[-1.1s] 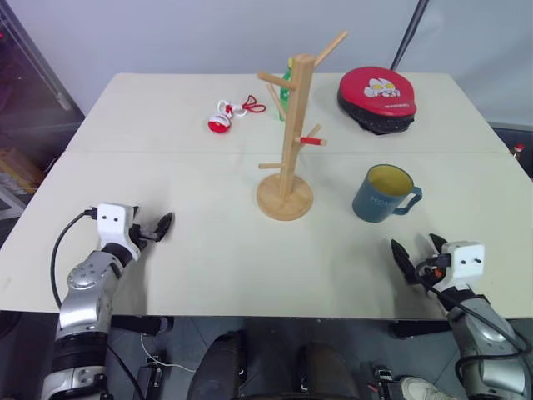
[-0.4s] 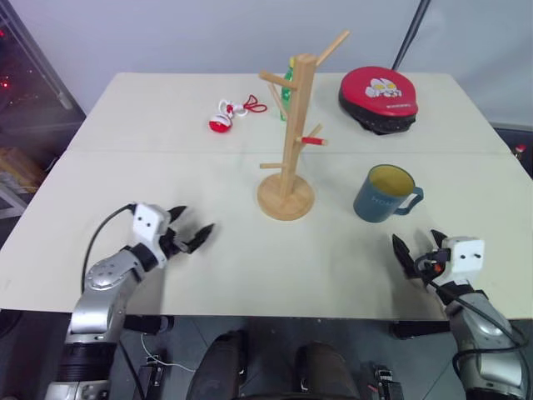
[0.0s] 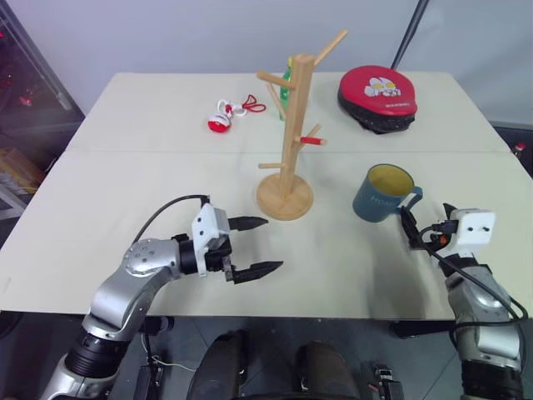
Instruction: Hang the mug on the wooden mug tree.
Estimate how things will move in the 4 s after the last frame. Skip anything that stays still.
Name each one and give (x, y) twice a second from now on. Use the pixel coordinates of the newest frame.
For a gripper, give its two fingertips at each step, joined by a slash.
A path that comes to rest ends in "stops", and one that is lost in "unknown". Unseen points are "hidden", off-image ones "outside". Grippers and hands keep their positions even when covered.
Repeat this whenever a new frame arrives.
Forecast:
blue mug with yellow interior: (386, 193) (386, 193) (391, 200) (356, 210) (316, 189) (304, 173) (298, 172) (302, 170) (313, 166)
left gripper: (268, 221)/(283, 262) (274, 220)/(288, 262) (276, 219)/(290, 263) (255, 205)/(271, 244) (236, 188)/(254, 224) (234, 177)/(252, 215) (243, 170)/(260, 211) (232, 167)/(252, 204) (214, 164)/(237, 195)
right gripper: (401, 207)/(444, 203) (401, 203)/(441, 201) (408, 204)/(418, 201) (378, 195)/(385, 190) (337, 164)/(343, 157) (324, 147)/(330, 142) (317, 147)/(324, 140) (328, 156)/(343, 142) (354, 166)/(375, 147)

